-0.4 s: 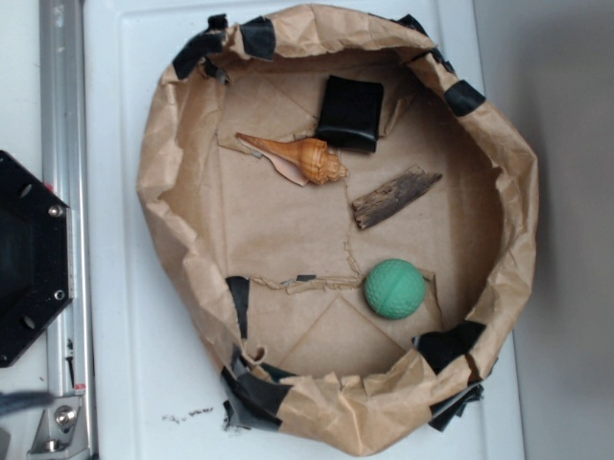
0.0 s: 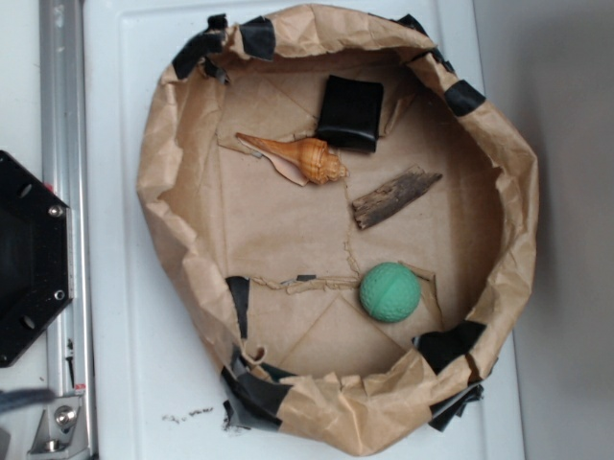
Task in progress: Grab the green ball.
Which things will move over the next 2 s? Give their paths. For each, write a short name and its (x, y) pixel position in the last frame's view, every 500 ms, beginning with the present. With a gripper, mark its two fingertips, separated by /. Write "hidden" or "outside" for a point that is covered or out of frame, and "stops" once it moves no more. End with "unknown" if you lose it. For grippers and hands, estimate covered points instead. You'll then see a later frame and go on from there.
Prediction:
robot gripper: outside (222, 138)/(191, 256) (348, 180)/(308, 265) (418, 225)/(369, 292) (451, 273)/(393, 331)

